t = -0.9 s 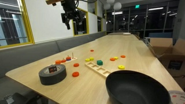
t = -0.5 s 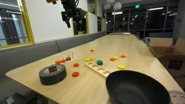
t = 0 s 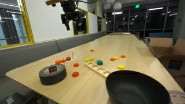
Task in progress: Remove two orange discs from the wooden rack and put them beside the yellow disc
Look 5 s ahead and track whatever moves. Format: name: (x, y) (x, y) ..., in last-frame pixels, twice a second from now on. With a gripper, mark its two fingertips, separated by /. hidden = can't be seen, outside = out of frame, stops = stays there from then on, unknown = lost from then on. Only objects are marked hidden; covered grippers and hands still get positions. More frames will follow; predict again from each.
gripper: (79, 30)/(69, 30) (68, 40)/(59, 40) (61, 48)/(54, 48) (62, 55)/(56, 53) (61, 59)/(56, 57) (62, 61)/(57, 58) (61, 63)/(56, 60) (60, 63)/(56, 60) (61, 63)/(56, 60) (60, 64)/(56, 62) (60, 64)/(57, 63)

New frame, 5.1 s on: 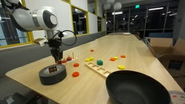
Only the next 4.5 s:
orange disc: (59, 62) (61, 57) (69, 53) (80, 56) (83, 59) stops
orange disc: (59, 63) (61, 58) (70, 54) (80, 57) (83, 60) stops
gripper: (60, 64)/(57, 63) (61, 59)/(59, 58) (70, 55)/(68, 54) (81, 58)/(78, 57) (84, 60)/(82, 60) (85, 60)/(82, 59) (88, 52)/(83, 51) (90, 35)/(82, 36) (88, 18)/(75, 21) (89, 13)/(74, 16)

